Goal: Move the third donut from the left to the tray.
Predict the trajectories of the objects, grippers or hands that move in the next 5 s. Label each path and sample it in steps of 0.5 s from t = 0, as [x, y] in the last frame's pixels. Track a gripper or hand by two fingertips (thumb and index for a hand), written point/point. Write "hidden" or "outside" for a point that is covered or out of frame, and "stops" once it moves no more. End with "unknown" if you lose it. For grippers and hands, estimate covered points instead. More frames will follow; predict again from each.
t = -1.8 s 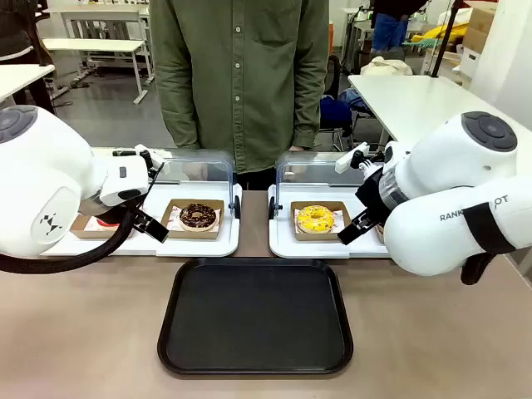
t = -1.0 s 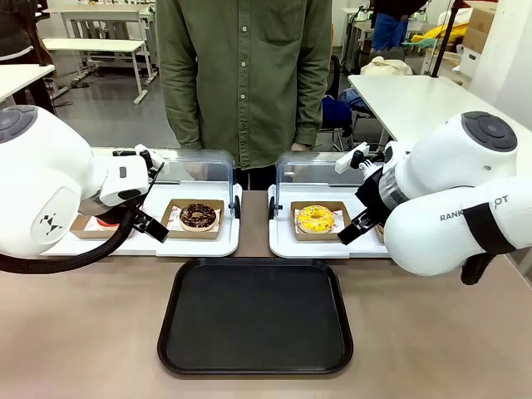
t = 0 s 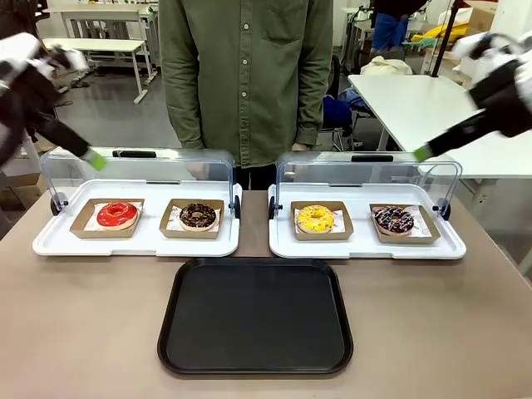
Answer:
robot's left gripper: [106, 172]/[91, 160] outside outside outside stops
robot's right gripper: [449, 143]/[420, 155] outside/[527, 156] outside outside outside stops

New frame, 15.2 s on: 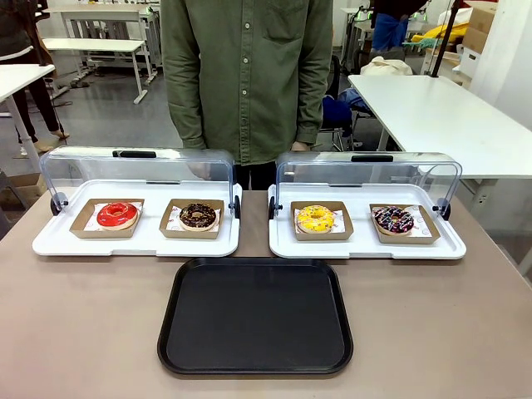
hand on the left: [210, 173]/[207, 181] [210, 173]/[207, 181] [210, 173]/[207, 181] [211, 173]/[207, 181] [211, 173]/[208, 181] [211, 173]/[208, 181] [210, 173]/[206, 181] [206, 173]/[202, 182] [203, 174]/[199, 182] [187, 174]/[182, 183] [171, 175]/[166, 183]
hand on the right: [292, 164]/[295, 173] [292, 164]/[295, 173] [292, 164]/[295, 173] [292, 164]/[295, 173] [293, 164]/[296, 173] [293, 164]/[296, 173] [294, 161]/[298, 172] [303, 145]/[307, 161] [311, 128]/[316, 150] [308, 133]/[316, 154] [304, 138]/[316, 157]

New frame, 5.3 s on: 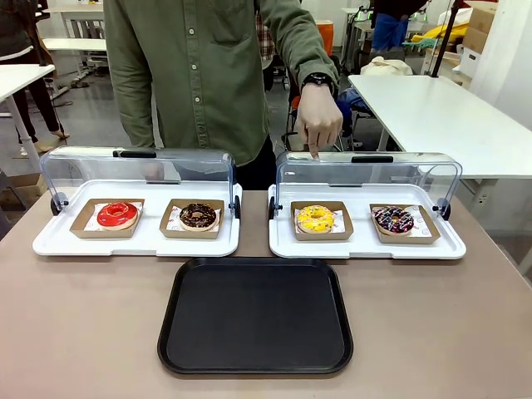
hand on the left: [162, 175]/[156, 184] [179, 175]/[174, 183] [196, 175]/[191, 183] [201, 174]/[197, 182] stops
robot's right gripper: outside outside outside [479, 137]/[461, 160] [414, 177]/[406, 210] [382, 214]/[380, 247] [378, 215]/[376, 248] [368, 219]/[370, 252] [348, 216]/[352, 246] [342, 218]/[346, 246] [340, 218]/[345, 247]

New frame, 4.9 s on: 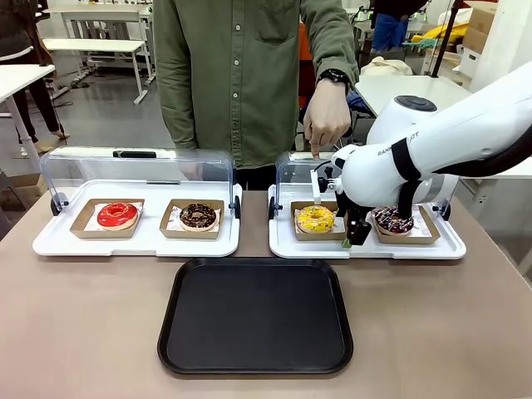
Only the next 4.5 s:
yellow donut in paper box: [320, 220] [320, 220] [320, 220] [319, 220] [322, 218] [321, 217] [321, 209] [314, 208] [290, 225] [272, 243]
hand on the left: [201, 174]/[197, 182] [201, 174]/[197, 182] [201, 174]/[197, 182] [201, 174]/[197, 182] [202, 174]/[198, 182] [205, 173]/[202, 182] stops
hand on the right: [308, 138]/[316, 159] [308, 138]/[316, 159] [308, 138]/[316, 159] [308, 138]/[316, 159] [283, 124]/[282, 145] [293, 164]/[297, 173] stops
robot's right gripper: [340, 218]/[345, 246] [340, 224]/[343, 246] [341, 233]/[342, 240] [342, 237]/[342, 241] [343, 238]/[343, 239] [342, 240]/[342, 240] [343, 232]/[343, 233] [340, 232]/[340, 232] [315, 250]/[315, 251] [290, 280]/[290, 280]

